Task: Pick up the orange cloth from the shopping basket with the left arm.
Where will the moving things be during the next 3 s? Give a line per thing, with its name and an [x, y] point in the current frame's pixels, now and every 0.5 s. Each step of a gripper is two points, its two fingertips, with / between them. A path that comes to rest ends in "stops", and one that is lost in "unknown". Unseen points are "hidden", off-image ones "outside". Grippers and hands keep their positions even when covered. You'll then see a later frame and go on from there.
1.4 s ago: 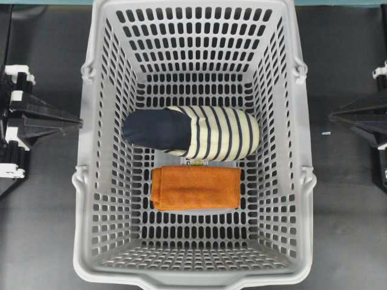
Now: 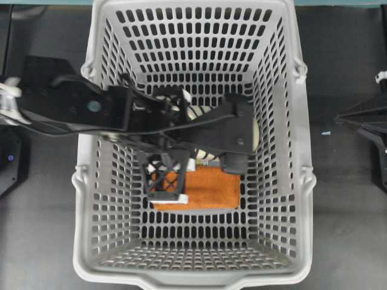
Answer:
orange cloth: [196, 188] [196, 188] [196, 188] [196, 189] [194, 189] [191, 183] [191, 173]
robot's left gripper: [200, 156]/[200, 161] [214, 147]/[212, 194] [210, 159]/[208, 203] [204, 164]/[201, 207] [200, 185]/[199, 195] [201, 175]/[199, 186] [214, 157]/[213, 171]

